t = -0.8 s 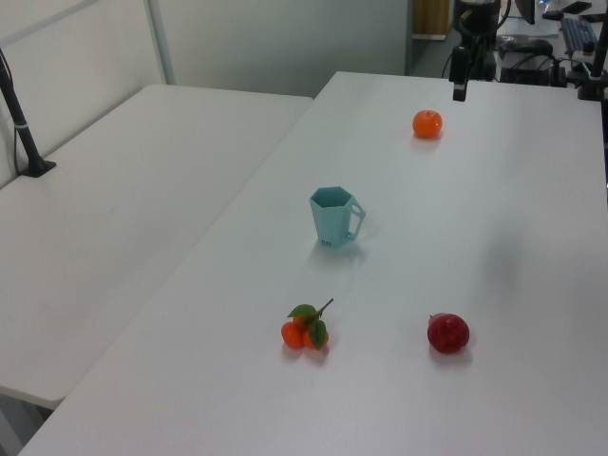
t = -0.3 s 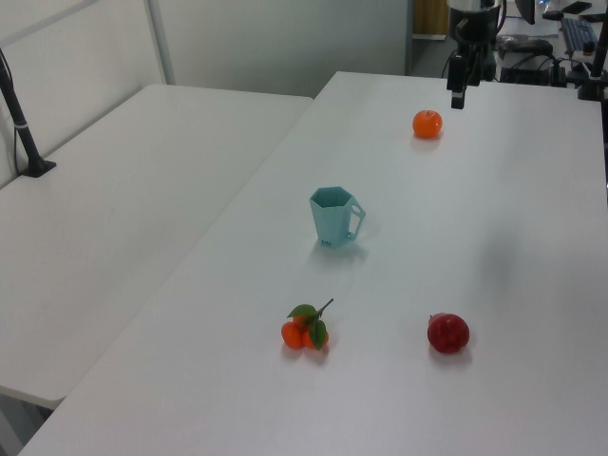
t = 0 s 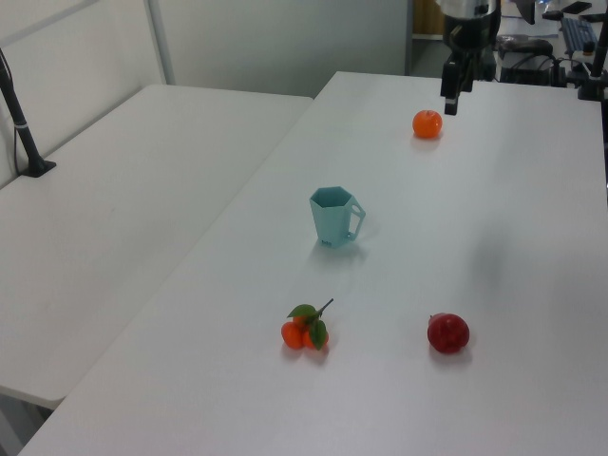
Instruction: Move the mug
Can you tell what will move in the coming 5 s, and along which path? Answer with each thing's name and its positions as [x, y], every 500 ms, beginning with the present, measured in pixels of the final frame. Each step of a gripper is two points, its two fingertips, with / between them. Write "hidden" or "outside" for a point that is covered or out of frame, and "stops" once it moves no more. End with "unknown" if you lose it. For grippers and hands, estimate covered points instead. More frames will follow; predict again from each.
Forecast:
teal hexagonal mug: [335, 216] [335, 216] [335, 216] [335, 215] [332, 212] [357, 193] [397, 176] [436, 181] [447, 186] stops
gripper: [465, 97]/[450, 119] [420, 136]/[407, 159] [383, 181]/[367, 205] [367, 215]/[353, 237] [358, 223]/[353, 230] [363, 204]/[358, 210] [420, 181]/[415, 186] [461, 192]/[456, 198] [476, 177]/[458, 200] [453, 122]/[437, 145] [461, 78]/[444, 97]

